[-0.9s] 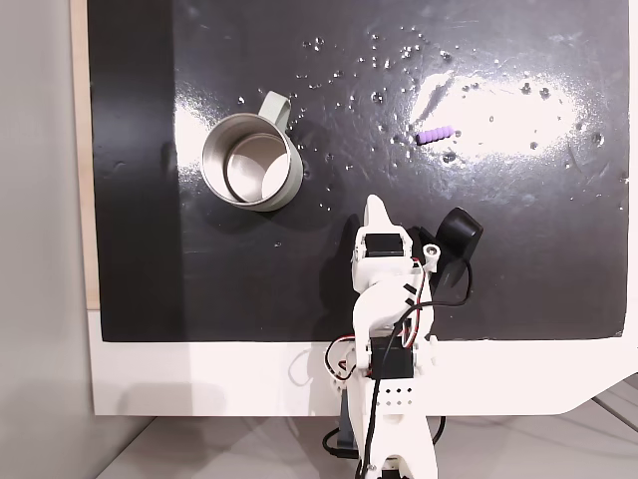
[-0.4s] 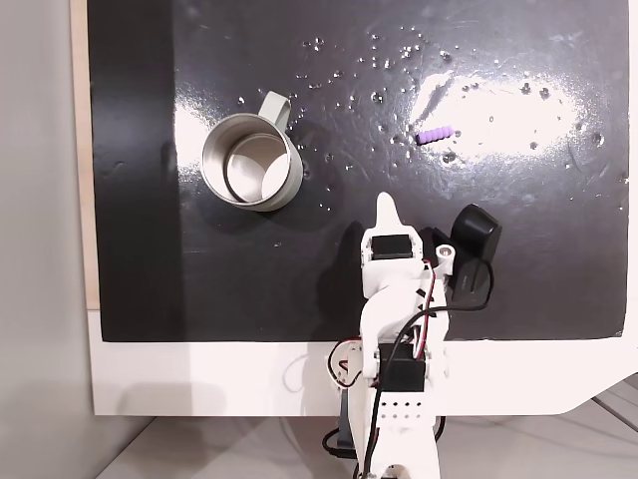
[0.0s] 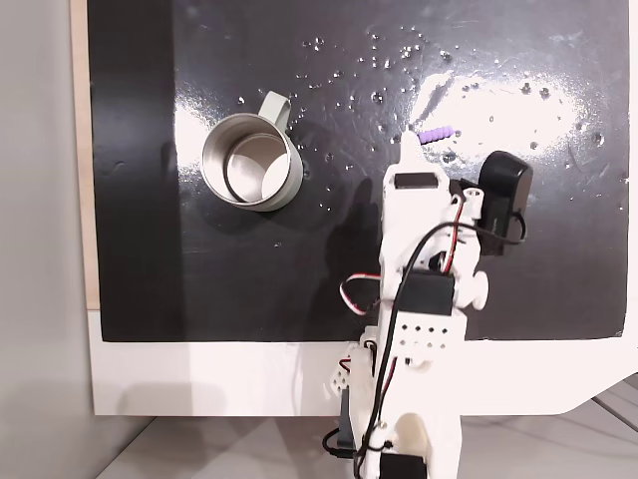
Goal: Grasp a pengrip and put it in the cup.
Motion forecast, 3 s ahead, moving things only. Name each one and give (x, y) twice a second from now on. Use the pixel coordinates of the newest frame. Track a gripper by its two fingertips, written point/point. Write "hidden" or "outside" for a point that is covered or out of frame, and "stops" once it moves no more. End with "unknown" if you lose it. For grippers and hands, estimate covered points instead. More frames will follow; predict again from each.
gripper: (410, 168)/(413, 141) (441, 135)/(446, 103) (438, 143)/(443, 115) (438, 144)/(438, 140) (430, 128)/(430, 128) (325, 128)/(325, 127) (258, 153)/(258, 152)

